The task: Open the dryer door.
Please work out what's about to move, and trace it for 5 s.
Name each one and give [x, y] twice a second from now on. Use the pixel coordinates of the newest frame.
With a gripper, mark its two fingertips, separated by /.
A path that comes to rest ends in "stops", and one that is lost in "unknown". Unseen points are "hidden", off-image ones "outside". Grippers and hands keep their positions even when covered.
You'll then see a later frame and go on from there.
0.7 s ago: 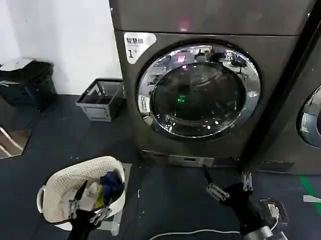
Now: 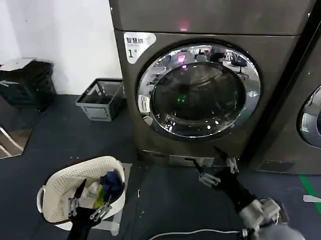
round glass dryer door: [199, 91] [199, 91] [199, 91] [199, 91] [199, 91] [199, 91] [201, 100] [205, 111] [214, 123] [233, 137] [253, 148]
left gripper: [85, 179]/[111, 195] [86, 178]/[111, 194] [88, 179]/[112, 195] [89, 180]/[113, 197] [88, 180]/[112, 197] [85, 178]/[109, 192] [89, 164]/[111, 176] [95, 148]/[114, 157] [115, 134]/[131, 143] [156, 133]/[170, 147] [198, 145]/[213, 165]
right gripper: [193, 160]/[215, 146] [181, 142]/[201, 127] [165, 127]/[182, 112] [149, 121]/[166, 107] [142, 118]/[156, 105] [139, 118]/[152, 105] [149, 142]/[159, 124] [161, 170]/[168, 147] [189, 185]/[196, 159] [220, 182]/[230, 157] outside

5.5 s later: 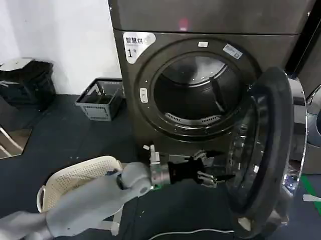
round glass dryer door: [267, 151] [282, 154] [294, 152] [303, 150] [304, 146] [305, 142] [306, 139] stops
left gripper: [224, 152]/[235, 175] [247, 158]/[261, 182] [269, 154]/[283, 179] [285, 149]/[299, 174] [276, 136]/[292, 161] [268, 124]/[285, 147] [247, 115]/[266, 137] [184, 122]/[199, 143] [135, 147]/[142, 168] [85, 168]/[86, 190] [66, 168]/[64, 190]

